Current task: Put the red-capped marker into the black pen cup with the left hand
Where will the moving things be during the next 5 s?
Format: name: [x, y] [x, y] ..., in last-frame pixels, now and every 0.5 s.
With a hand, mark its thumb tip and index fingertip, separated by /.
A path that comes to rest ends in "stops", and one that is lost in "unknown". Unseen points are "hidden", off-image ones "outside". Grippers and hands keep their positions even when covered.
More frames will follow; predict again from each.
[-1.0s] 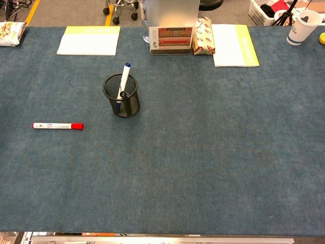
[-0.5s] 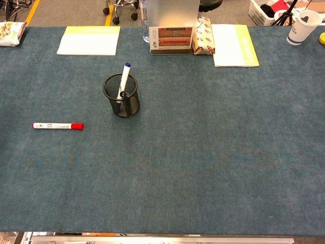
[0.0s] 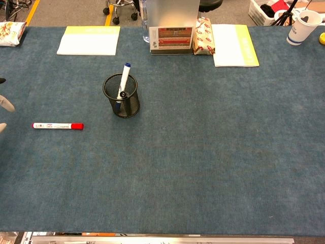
red-capped marker: [58, 126] [58, 126] [58, 126] [58, 126] [58, 126] [57, 127] [57, 129] [53, 122] [54, 97] [74, 63] [100, 60]
left robot hand: [6, 124]/[14, 110] [22, 121]/[29, 109] [41, 125]/[48, 116] [52, 127]/[57, 117] [59, 130]/[62, 119] [61, 133]/[61, 123] [60, 133]/[58, 125] [58, 125]/[55, 118] [59, 100]/[54, 92] [78, 68]/[73, 59] [104, 64]/[99, 56]

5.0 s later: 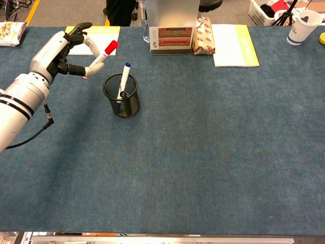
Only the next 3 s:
red-capped marker: [100, 60] [117, 62] [128, 59] [130, 63] [127, 78] [124, 87] [123, 88]
left robot hand: [104, 64]/[99, 56] [122, 67]/[117, 58] [131, 64]/[127, 56] [134, 65]/[129, 53] [136, 70]/[130, 47] [110, 66]/[107, 42] [55, 82]/[57, 63]

